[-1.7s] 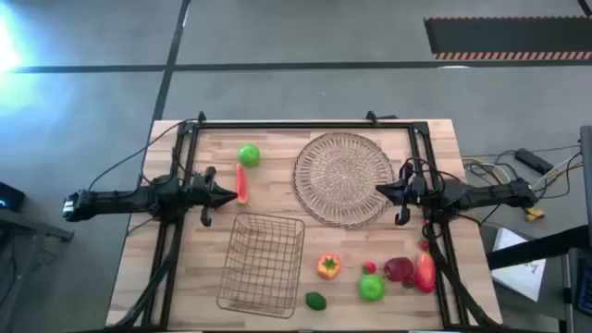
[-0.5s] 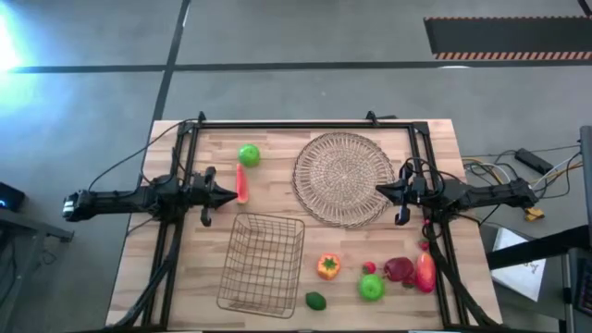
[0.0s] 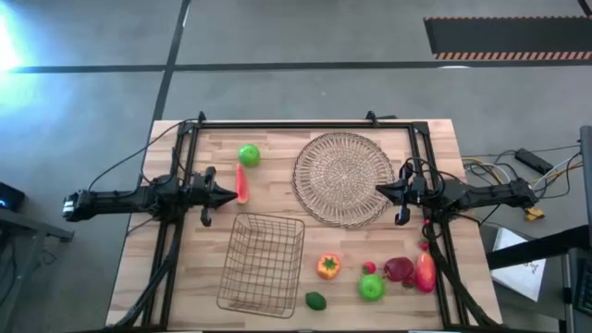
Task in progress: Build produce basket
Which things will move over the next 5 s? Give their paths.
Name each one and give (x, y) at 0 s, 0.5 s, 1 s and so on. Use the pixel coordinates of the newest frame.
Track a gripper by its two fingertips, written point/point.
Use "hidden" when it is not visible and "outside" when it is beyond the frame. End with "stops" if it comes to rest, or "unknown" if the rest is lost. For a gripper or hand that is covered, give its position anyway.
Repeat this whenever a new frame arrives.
wire basket: (262, 265) (262, 265) (262, 265) (262, 265) (262, 265) (272, 258) (284, 246) (305, 208) (337, 167) (347, 171) (348, 174)
orange bell pepper: (328, 266) (328, 266) (328, 266) (328, 266) (328, 266) (336, 263) (350, 255) (367, 243) stops
dark green avocado: (315, 301) (315, 301) (315, 301) (315, 301) (315, 301) (331, 299) (345, 297) stops
robot's left gripper: (239, 197)/(239, 197) (239, 193)/(239, 193) (232, 187)/(232, 187) (247, 196)/(246, 200) (265, 212)/(262, 225) (269, 214)/(268, 226) (273, 215)/(272, 215) (291, 159)/(291, 159) (315, 138)/(315, 138) (330, 135)/(330, 135) (332, 135)/(333, 138)

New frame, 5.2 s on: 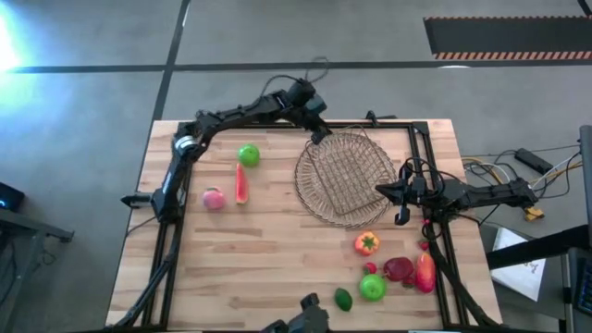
watermelon slice: (241, 184) (241, 184) (241, 184) (241, 184) (241, 184) (241, 184) (241, 184) (248, 183) (260, 182) (272, 181) (307, 167)
robot's left gripper: (327, 125)/(330, 131) (295, 133)/(298, 145) (275, 188)/(275, 202) (264, 172)/(269, 183) (255, 161)/(263, 170) (246, 164)/(253, 173) (232, 170)/(241, 177) (228, 175)/(243, 186) (238, 184)/(247, 193) (256, 191)/(260, 197) (327, 155)/(329, 164)
robot's right gripper: (374, 189)/(374, 189) (374, 189)/(374, 189) (374, 189)/(374, 189) (375, 187)/(375, 187) (372, 192)/(372, 192) (356, 198)/(356, 188) (343, 219)/(342, 208) (351, 232)/(350, 220) (356, 243)/(354, 231) (363, 251)/(361, 239) (373, 262)/(370, 250)

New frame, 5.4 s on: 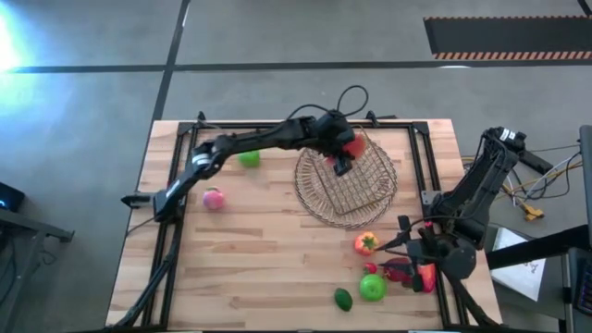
watermelon slice: (347, 150) (345, 152) (346, 153) (345, 157) (344, 164) stops
robot's left gripper: (350, 148)/(353, 155) (348, 151)/(352, 160) (347, 152)/(351, 161) (346, 153)/(350, 163) (345, 149)/(350, 160) (330, 147)/(333, 162) (299, 188)/(302, 203) (284, 197)/(288, 210) stops
robot's right gripper: (379, 264)/(377, 252) (379, 263)/(377, 251) (379, 263)/(377, 251) (379, 263)/(377, 251) (379, 262)/(377, 249) (377, 258)/(376, 246) (373, 255)/(373, 240) (367, 250)/(372, 231) stops

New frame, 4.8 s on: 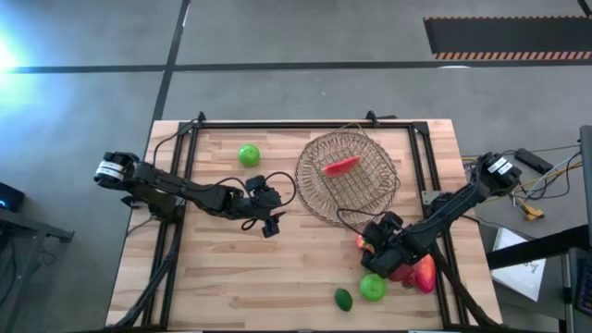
orange bell pepper: (368, 242) (359, 246) (340, 202) (350, 174) (350, 169) (353, 166) stops
robot's right gripper: (363, 248)/(373, 231) (356, 256)/(362, 237) (338, 197)/(346, 177) (344, 178)/(353, 163) (342, 171)/(353, 156) (344, 165)/(357, 150) (344, 167)/(356, 151) (344, 163)/(358, 146) (351, 191)/(363, 168) (384, 266)/(389, 240) (402, 284)/(400, 257)

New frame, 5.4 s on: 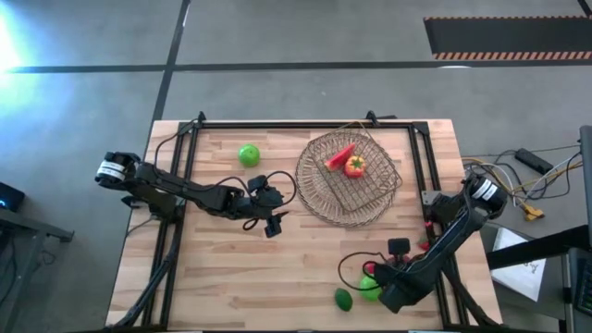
red apple: (399, 269) (389, 259) (376, 227) (357, 172) (340, 165) (333, 164) (339, 170) stops
robot's left gripper: (284, 197)/(288, 211) (284, 197)/(289, 211) (287, 197)/(291, 211) (287, 197)/(291, 211) (287, 197)/(291, 211) (287, 197)/(291, 211) (287, 197)/(291, 211) (287, 197)/(291, 211) (287, 197)/(291, 211) (282, 195)/(286, 209) (239, 174)/(248, 184)
robot's right gripper: (399, 283)/(396, 258) (394, 279)/(392, 258) (365, 228)/(371, 206) (345, 170)/(355, 156) (329, 170)/(338, 157) (321, 167)/(330, 153) (321, 161)/(331, 145) (339, 176)/(349, 155) (361, 251)/(361, 226) (374, 259)/(380, 235) (367, 264)/(373, 240)

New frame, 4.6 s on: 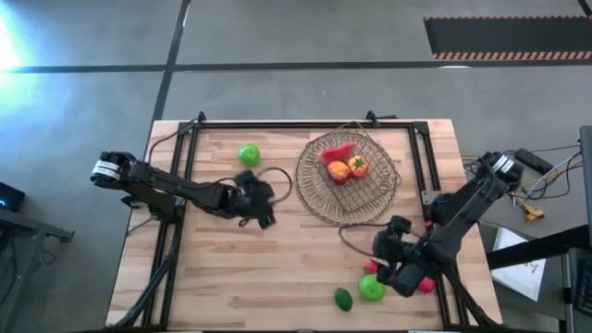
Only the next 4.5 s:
pink peach: hidden (214, 199) (217, 198) (225, 198) (233, 197) (246, 189) (265, 173) (285, 156) (287, 153) (288, 152)
robot's left gripper: (270, 187)/(276, 199) (234, 180)/(242, 191) (208, 192)/(217, 202) (211, 192)/(221, 204) (228, 192)/(238, 204) (233, 192)/(245, 208) (254, 181)/(267, 196) (278, 160)/(291, 177) (282, 139)/(296, 154) (282, 143)/(296, 155)
robot's right gripper: (372, 261)/(378, 237) (367, 264)/(373, 240) (365, 260)/(371, 236) (365, 258)/(370, 235) stops

